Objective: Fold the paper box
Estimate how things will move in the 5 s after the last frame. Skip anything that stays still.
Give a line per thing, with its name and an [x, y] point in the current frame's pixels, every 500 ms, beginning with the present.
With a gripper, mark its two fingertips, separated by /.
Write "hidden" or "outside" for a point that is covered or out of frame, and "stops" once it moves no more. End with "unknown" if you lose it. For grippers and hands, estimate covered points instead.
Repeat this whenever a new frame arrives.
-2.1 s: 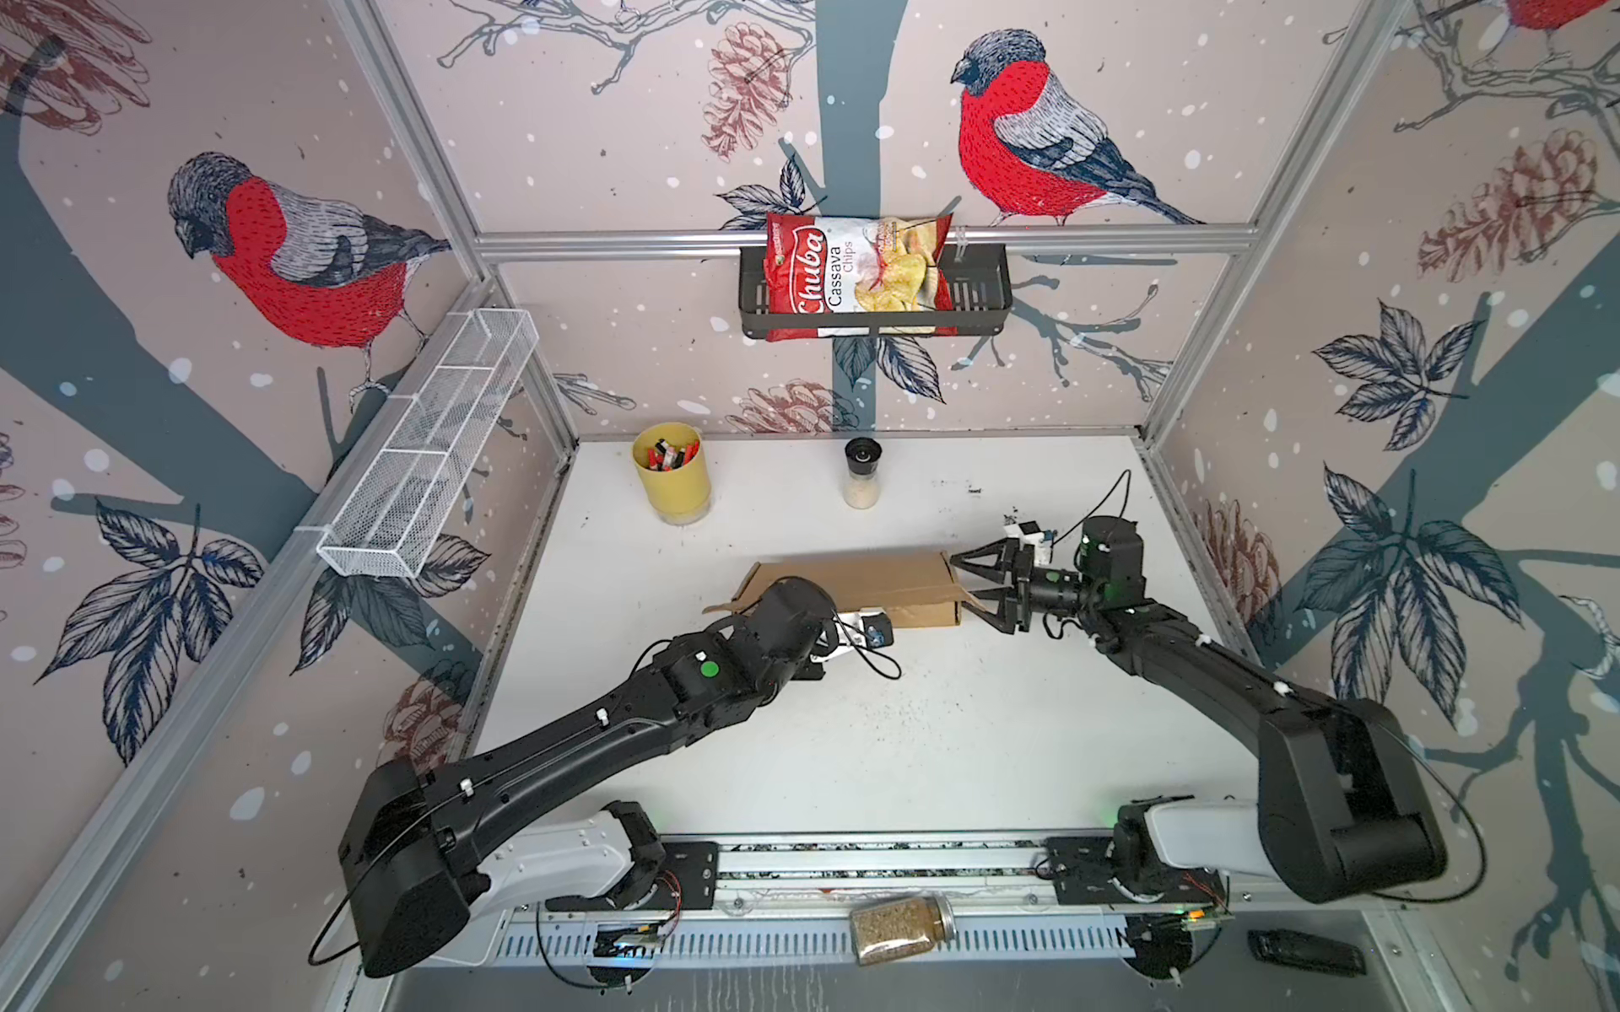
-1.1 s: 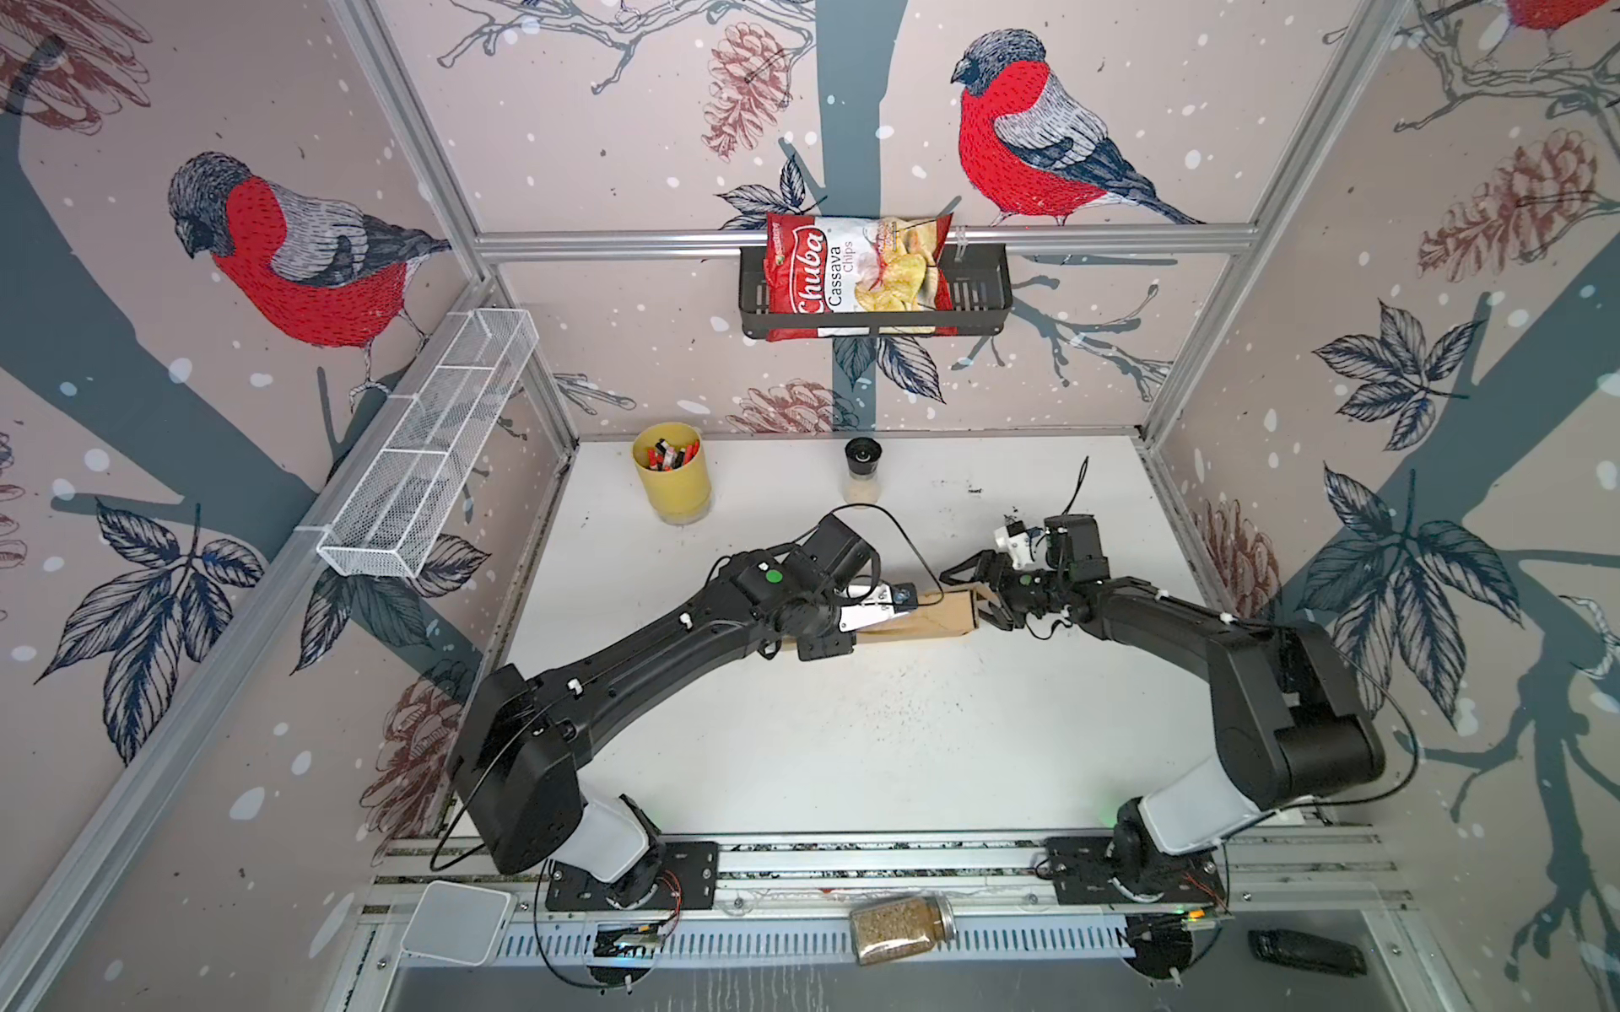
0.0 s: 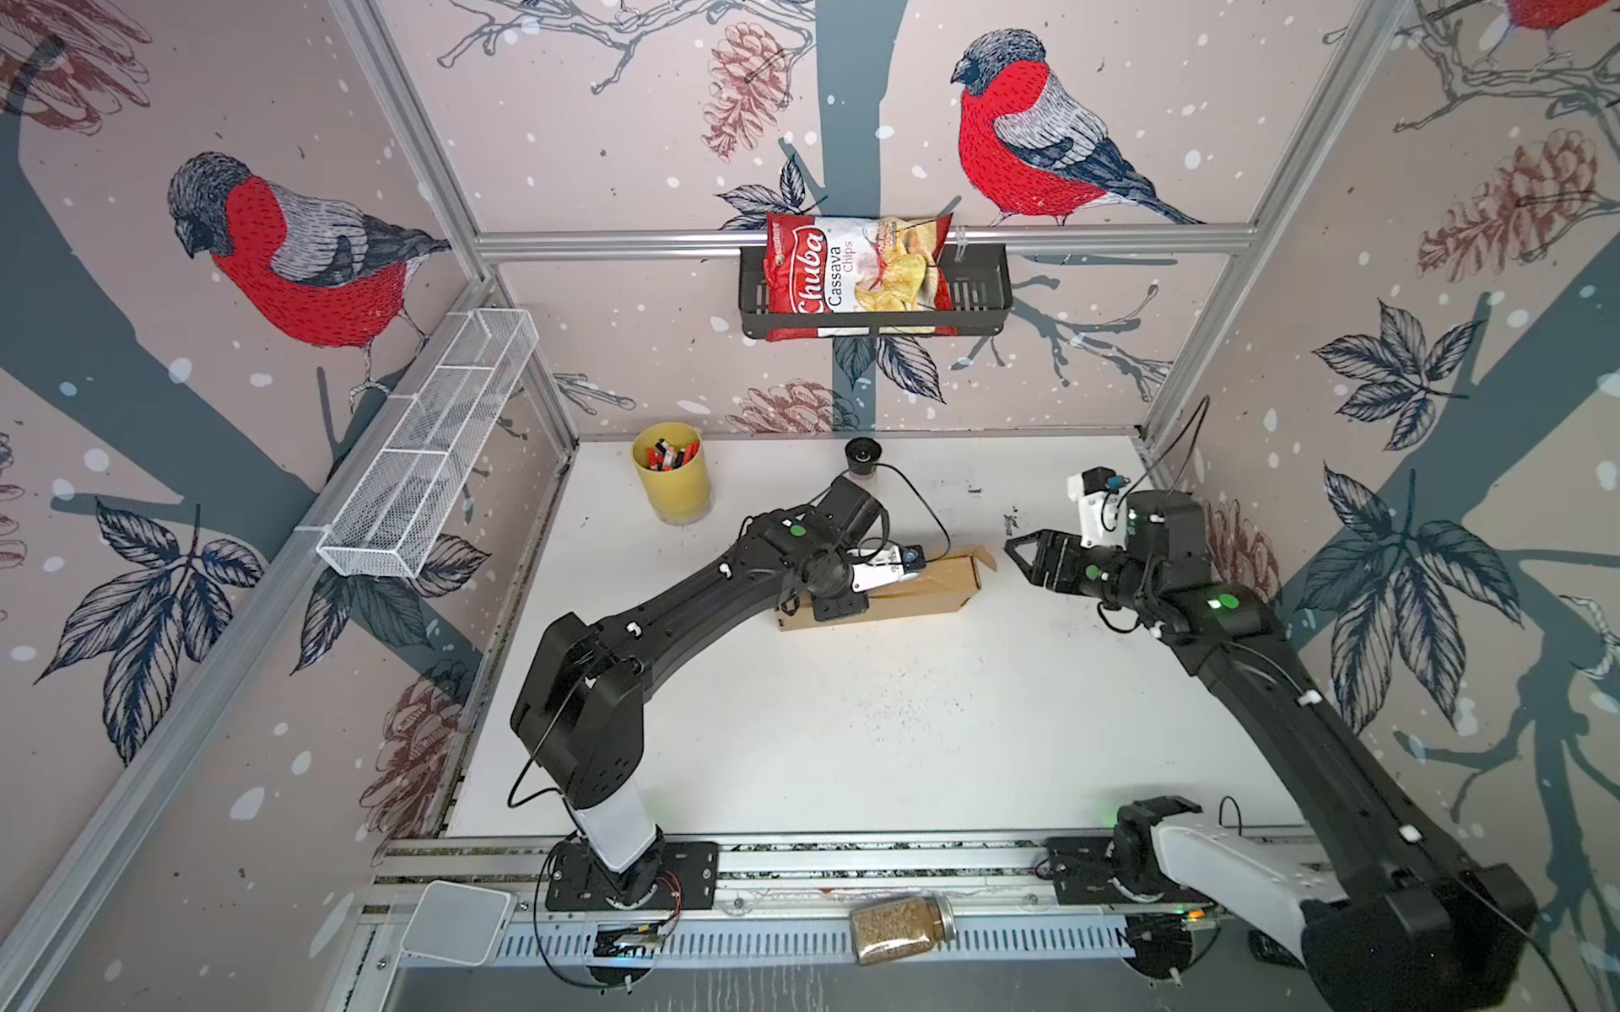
robot's left gripper: [849, 577]/[854, 604] [848, 575]/[853, 601] [848, 573]/[853, 602] [844, 569]/[849, 599] [838, 573]/[842, 597] [839, 589]/[843, 613] [840, 582]/[846, 610] [830, 554]/[842, 602] [807, 531]/[833, 581] [717, 554]/[759, 575] [735, 580]/[760, 591]
robot's right gripper: [1007, 546]/[1039, 551] [973, 563]/[999, 552] [977, 559]/[983, 556] [969, 560]/[972, 558] [967, 564]/[969, 563] stops

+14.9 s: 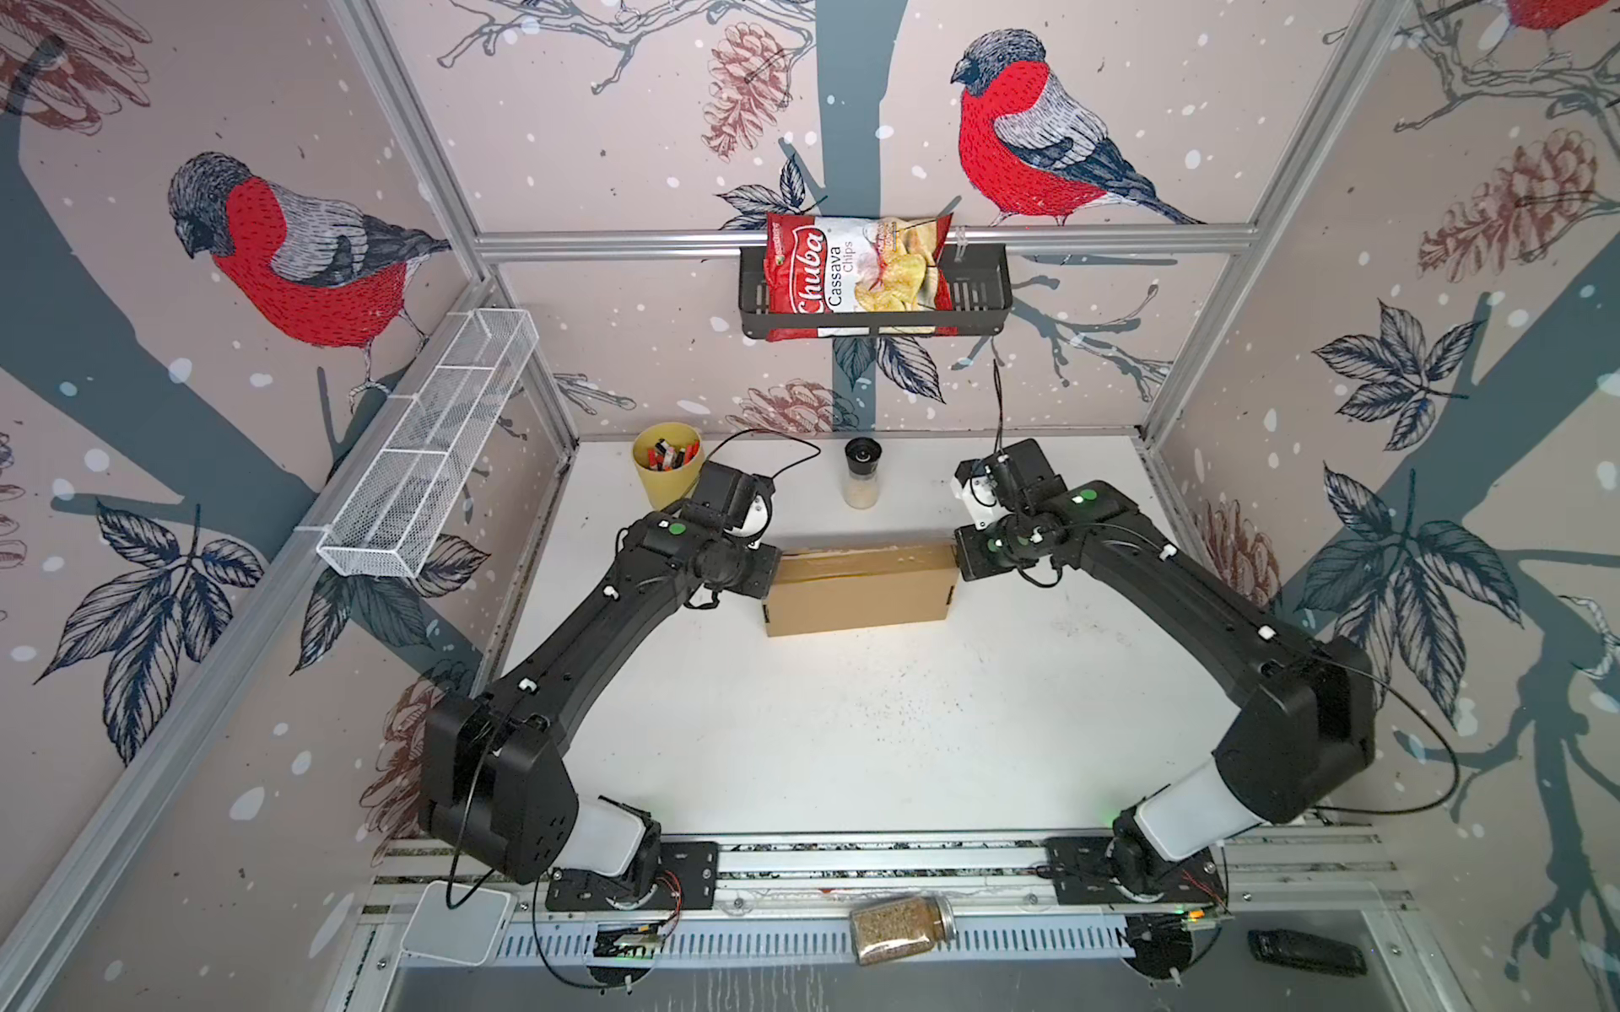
robot's right gripper: [959, 560]/[961, 559] [966, 534]/[989, 534] [954, 540]/[974, 542] [961, 537]/[979, 539] [963, 548]/[981, 549] [951, 549]/[970, 550] stops

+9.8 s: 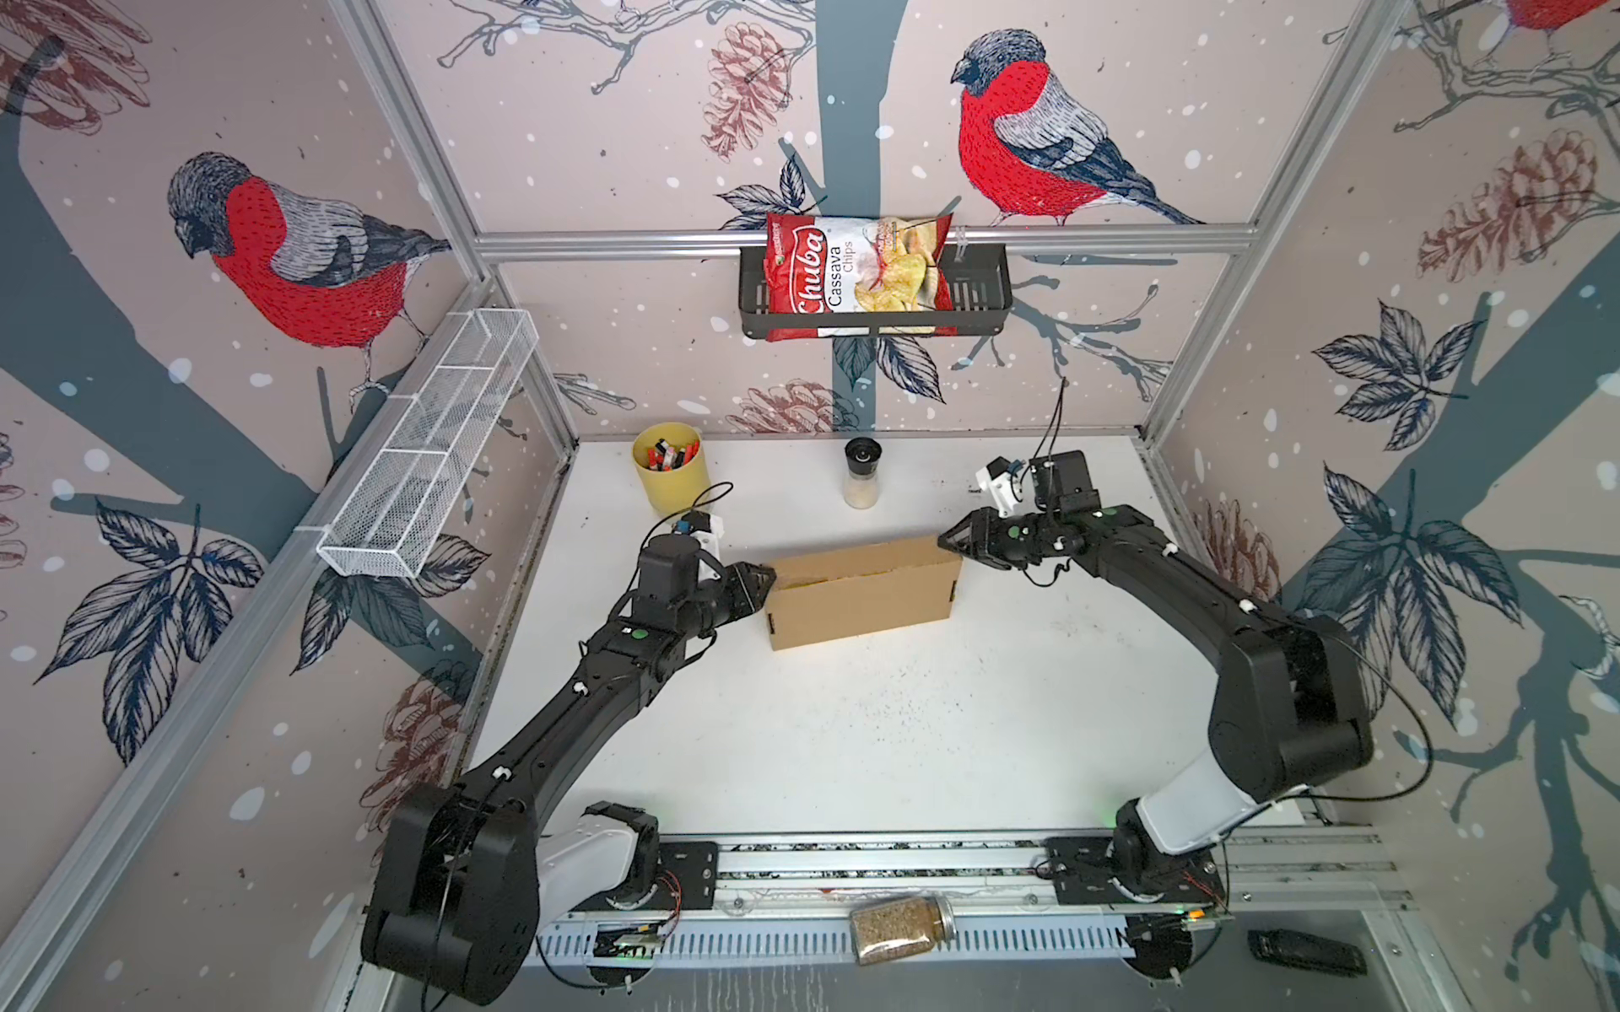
robot's left gripper: [761, 580]/[773, 575] [761, 581]/[774, 577] [761, 589]/[780, 584] [751, 604]/[776, 599] [753, 616]/[778, 611] [754, 623]/[779, 616] [752, 624]/[784, 616] [751, 625]/[787, 618] [753, 622]/[785, 614] [767, 591]/[795, 584] [759, 583]/[791, 576]
robot's right gripper: [940, 543]/[953, 549] [942, 545]/[957, 551] [941, 562]/[957, 567] [934, 596]/[953, 600] [932, 605]/[951, 610] [929, 604]/[949, 609] [929, 603]/[950, 609] [926, 602]/[950, 609] [920, 602]/[946, 605] [909, 597]/[935, 601] [914, 578]/[942, 585]

